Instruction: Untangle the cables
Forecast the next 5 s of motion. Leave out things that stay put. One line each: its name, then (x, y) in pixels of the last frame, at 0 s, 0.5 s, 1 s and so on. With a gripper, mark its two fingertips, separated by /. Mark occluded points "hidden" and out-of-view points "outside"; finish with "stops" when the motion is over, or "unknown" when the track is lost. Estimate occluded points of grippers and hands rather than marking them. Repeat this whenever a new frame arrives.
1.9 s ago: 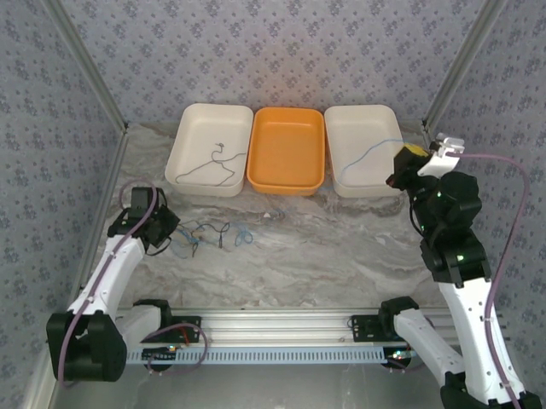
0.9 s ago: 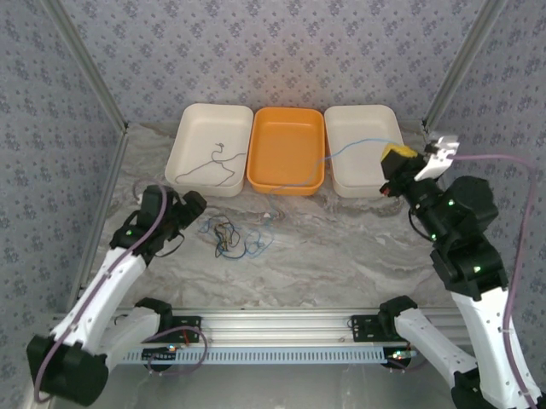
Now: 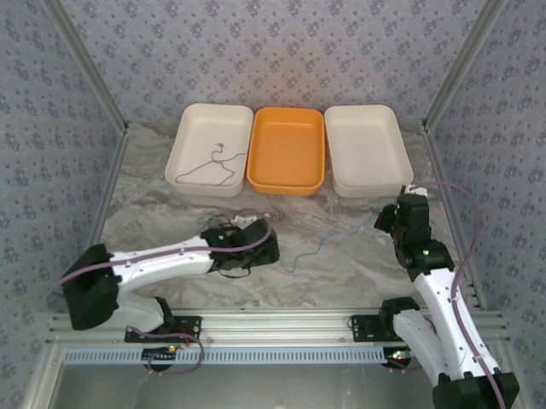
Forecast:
blue cable: (326, 242) (334, 237) (343, 221) (337, 200) (322, 176) (296, 159) (288, 156) stops
robot's left gripper: (250, 255)/(272, 251) (280, 265)/(295, 252) (273, 250)/(274, 249) (232, 204)/(233, 204) (237, 171)/(237, 171) (274, 157)/(274, 157) (274, 168)/(274, 168) (274, 173)/(288, 161) (238, 173)/(258, 156) (194, 251)/(210, 236) (198, 250)/(212, 237)
robot's right gripper: (391, 209)/(391, 209) (394, 208)/(394, 208) (407, 203)/(407, 204) (423, 192)/(424, 192) (385, 153)/(385, 153) (323, 103)/(323, 103) (295, 114)/(310, 120) (322, 100)/(340, 106) (327, 172)/(345, 174) (268, 258)/(284, 254) (255, 227)/(269, 235)

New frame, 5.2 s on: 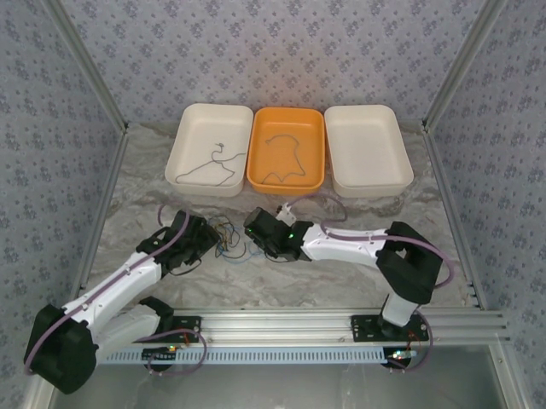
blue cable: (241, 248) (244, 248) (246, 247) (249, 245) (271, 227) (308, 204) (379, 167) (349, 183) (330, 236) (327, 249) (331, 249)
tangle of black, blue and yellow cables: (222, 233) (222, 233) (223, 234) (224, 233) (216, 232) (210, 230) stops
robot's left gripper: (199, 248)/(212, 236) (203, 244)/(217, 232) (205, 244)/(222, 230) (217, 235)/(222, 231) (207, 224)/(208, 224) (205, 227)/(206, 226) (199, 233)/(205, 227) (186, 229)/(204, 214) (208, 241)/(222, 232) (262, 265)/(279, 254) (285, 255)/(305, 256)
robot's right gripper: (253, 228)/(265, 238) (257, 231)/(263, 241) (270, 231)/(270, 231) (284, 223)/(284, 224) (353, 194)/(353, 195) (370, 179)/(371, 179) (379, 155)/(380, 156) (373, 136)/(373, 136) (354, 195)/(355, 195) (368, 208)/(369, 208) (370, 210)/(371, 210)

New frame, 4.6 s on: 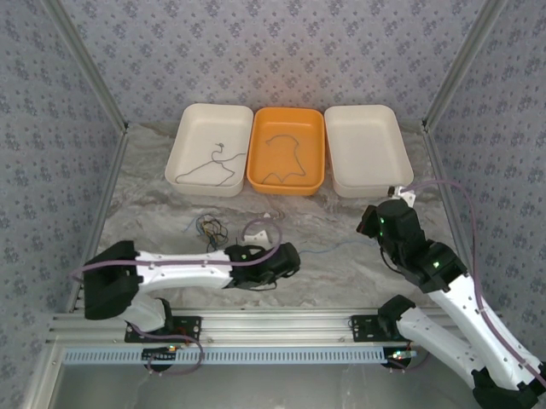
blue cable: (328, 250) (332, 248) (336, 247) (341, 232) (342, 210) (332, 187) (300, 160) (281, 149) stops
robot's left gripper: (273, 267)/(290, 256) (281, 256)/(302, 263) (280, 266)/(295, 282) (277, 270)/(277, 271) (270, 271)/(270, 271) (289, 274)/(289, 275) (273, 218)/(274, 218) (278, 181)/(279, 181) (277, 184)/(277, 184) (285, 167)/(285, 167) (273, 165)/(287, 161)
robot's right gripper: (370, 209)/(370, 210) (370, 210)/(371, 210) (370, 206)/(371, 206) (378, 196)/(378, 196) (408, 144)/(409, 144) (385, 94)/(385, 95) (323, 70)/(324, 70) (286, 93)/(287, 94) (291, 98)/(303, 104) (312, 93)/(326, 99) (328, 131)/(343, 136)

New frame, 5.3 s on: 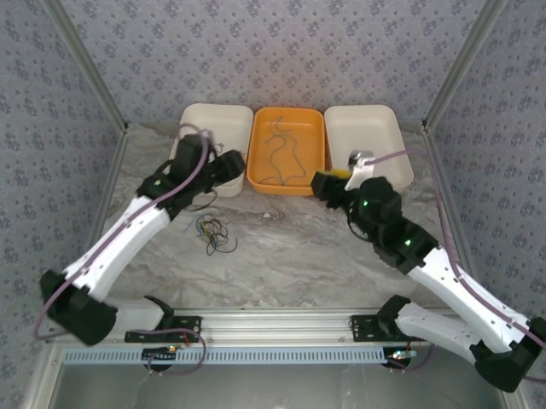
black cable: (219, 239) (219, 239) (219, 239) (219, 239) (220, 239) (233, 227) (263, 199) (273, 199) (278, 204) (332, 204) (311, 228)
tangle of black, blue and yellow cables: (209, 229) (209, 229) (209, 229) (209, 229) (209, 231) (211, 227) (217, 207) (232, 214) (234, 221) (240, 225) (240, 225)
robot's left gripper: (222, 169)/(240, 160) (189, 244)/(202, 230) (191, 238)/(201, 227) (190, 238)/(199, 226) (198, 240)/(207, 229) (206, 233)/(207, 233) (212, 210)/(213, 209) (229, 217)/(231, 217) (224, 226)/(229, 223) (201, 233)/(208, 229) (209, 233)/(220, 224)
robot's right gripper: (315, 171)/(331, 171) (246, 256)/(258, 251) (229, 234)/(241, 233) (234, 237)/(244, 237) (240, 237)/(241, 237) (268, 232)/(269, 232) (351, 179)/(352, 179) (356, 162)/(357, 162) (353, 160)/(353, 160) (351, 153)/(351, 153) (340, 156)/(341, 156)

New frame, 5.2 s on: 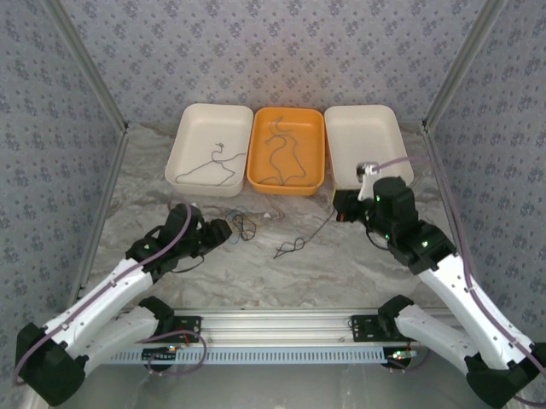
black cable: (303, 238) (305, 256) (305, 257) (305, 257) (298, 245) (272, 202) (270, 174) (305, 170) (341, 165) (356, 158) (357, 150)
robot's left gripper: (217, 237)/(228, 229) (258, 246)/(270, 241) (277, 243)/(287, 239) (282, 243)/(284, 243) (271, 208)/(271, 208) (173, 128)/(173, 127) (149, 128)/(149, 127) (140, 139)/(140, 139) (146, 181)/(146, 181) (157, 222)/(157, 221) (193, 176)/(207, 168)
robot's right gripper: (335, 192)/(335, 192) (347, 226)/(347, 226) (348, 227)/(348, 227) (347, 229)/(347, 229) (349, 229)/(349, 229) (357, 230)/(358, 230) (373, 213)/(373, 214) (385, 196)/(386, 196) (406, 178)/(406, 178) (453, 113)/(452, 113) (402, 73)/(402, 73)

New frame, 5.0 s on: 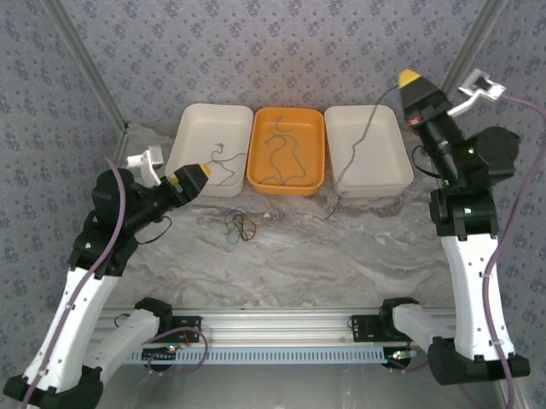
black cable: (357, 150) (299, 213) (289, 183) (269, 187) (221, 149) (189, 132) (202, 146) (213, 161) (218, 161) stops
robot's left gripper: (193, 177)/(206, 168) (240, 171)/(260, 176) (261, 167)/(283, 176) (261, 167)/(262, 167) (195, 115)/(196, 115) (168, 90)/(169, 90) (188, 118)/(188, 118) (203, 142)/(203, 142) (187, 150)/(204, 144) (209, 232)/(221, 225) (214, 233)/(227, 224)
robot's right gripper: (404, 73)/(404, 73) (299, 119)/(300, 119) (285, 119)/(286, 119) (292, 114)/(294, 115) (325, 126)/(340, 130) (320, 184)/(335, 185) (302, 213)/(326, 206) (294, 213)/(320, 202) (293, 211)/(320, 203) (267, 225)/(281, 220) (253, 221)/(261, 217)

